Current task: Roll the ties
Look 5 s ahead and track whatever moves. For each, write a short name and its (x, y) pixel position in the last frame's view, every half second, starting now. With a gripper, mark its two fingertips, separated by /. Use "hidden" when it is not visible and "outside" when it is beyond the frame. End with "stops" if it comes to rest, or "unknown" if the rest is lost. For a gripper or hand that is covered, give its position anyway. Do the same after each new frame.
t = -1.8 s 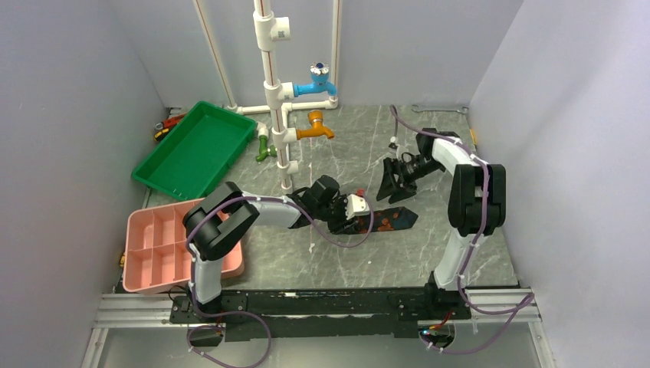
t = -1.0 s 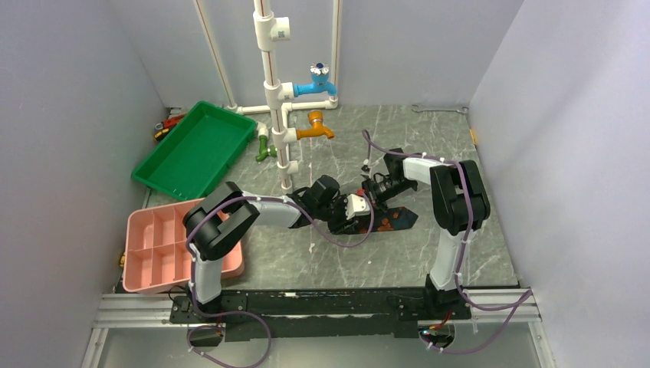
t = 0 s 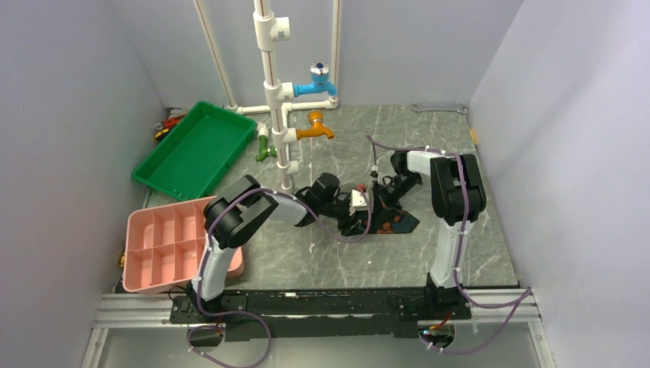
robot's right gripper: (372, 226)/(372, 226) (372, 225)/(374, 225) (371, 209)/(382, 213) (361, 222)/(366, 225) (363, 223)/(364, 224) (370, 225)/(371, 225) (381, 229)/(382, 229) (382, 226)/(384, 227) (381, 213)/(388, 215) (373, 217)/(380, 220) (374, 219)/(379, 223)

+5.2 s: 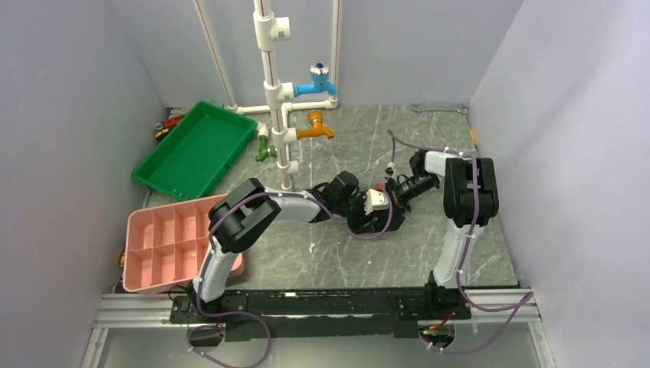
robot's right gripper: (376, 220)/(377, 220) (379, 221)/(380, 222) (383, 222)/(383, 222) (382, 212)/(392, 216) (378, 203)/(392, 212) (369, 209)/(377, 219) (368, 214)/(375, 218) (369, 215)/(375, 218) (370, 213)/(376, 217) (370, 209)/(378, 214) (374, 215)/(374, 215)

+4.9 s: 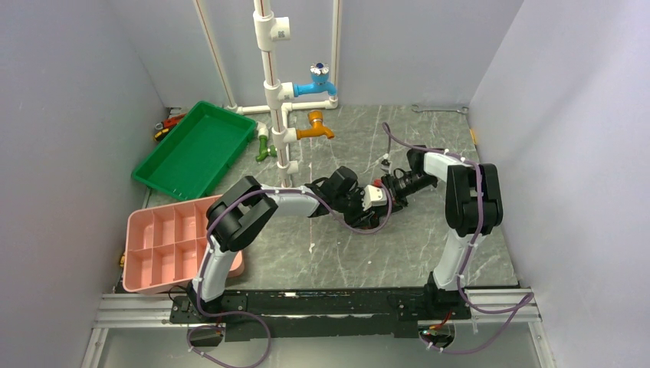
dark floral tie: (372, 216) (369, 216) (369, 216) (367, 217) (366, 216) (361, 210) (351, 194) (343, 195) (330, 199) (312, 191) (293, 184)
robot's left gripper: (367, 217)/(369, 225) (365, 210)/(368, 235) (365, 204)/(368, 229) (361, 206)/(362, 232) (369, 215)/(369, 229) (334, 180)/(342, 204) (317, 192)/(322, 201) (325, 197)/(327, 200) (314, 206)/(316, 214) (292, 185)/(294, 197) (279, 181)/(282, 192)
robot's right gripper: (373, 215)/(375, 216) (373, 216)/(373, 216) (374, 219)/(374, 219) (373, 222)/(374, 222) (373, 219)/(373, 219) (370, 212)/(371, 212) (362, 192)/(362, 192) (351, 202)/(351, 202) (341, 204)/(341, 204) (325, 196)/(325, 196) (303, 190)/(303, 190)

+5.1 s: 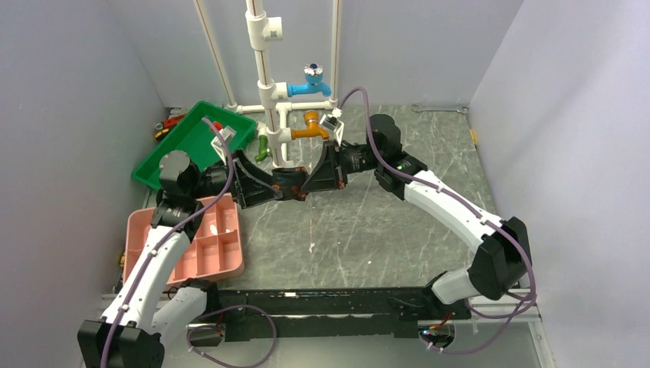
dark floral tie: (289, 183) (281, 183) (278, 182) (273, 183) (253, 188) (233, 192) (211, 199) (181, 215) (162, 224) hidden hidden
robot's left gripper: (279, 182)/(281, 193) (280, 183)/(281, 192) (279, 180)/(281, 186) (280, 179)/(281, 183) (280, 180)/(281, 182) (267, 183)/(269, 183) (201, 201)/(210, 196) (167, 219)/(181, 217) (146, 231)/(157, 238) (144, 231)/(150, 241) (145, 227)/(148, 239)
robot's right gripper: (301, 189)/(301, 189) (292, 189)/(292, 188) (289, 188)/(289, 188) (289, 187)/(289, 187) (290, 187)/(290, 186) (289, 195)/(292, 184) (303, 200)/(310, 187) (315, 193)/(323, 180) (319, 192)/(326, 178) stops

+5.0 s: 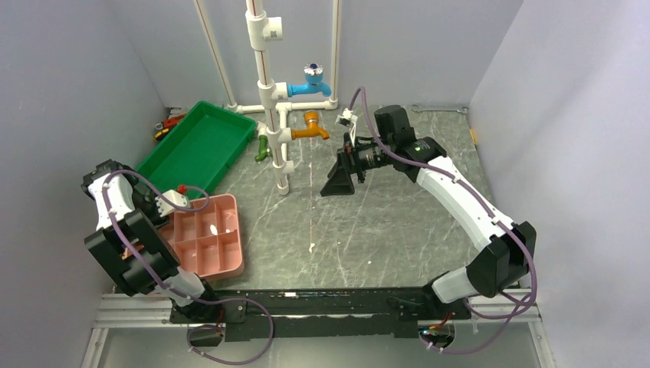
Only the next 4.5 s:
robot's left gripper: (145, 227)/(148, 239) (140, 228)/(143, 241) (136, 227)/(138, 240) (134, 232)/(136, 244) (143, 229)/(144, 240) (147, 231)/(148, 243) (154, 227)/(155, 239) (154, 217)/(158, 242) (147, 207)/(151, 233) (135, 157)/(150, 186)
robot's right gripper: (321, 192)/(328, 176) (322, 192)/(328, 177) (322, 193)/(329, 178) (322, 192)/(328, 177) (322, 192)/(329, 177) (323, 191)/(330, 176) (324, 191)/(331, 176) (325, 189)/(332, 174) (324, 187)/(331, 172) (334, 172)/(344, 157)

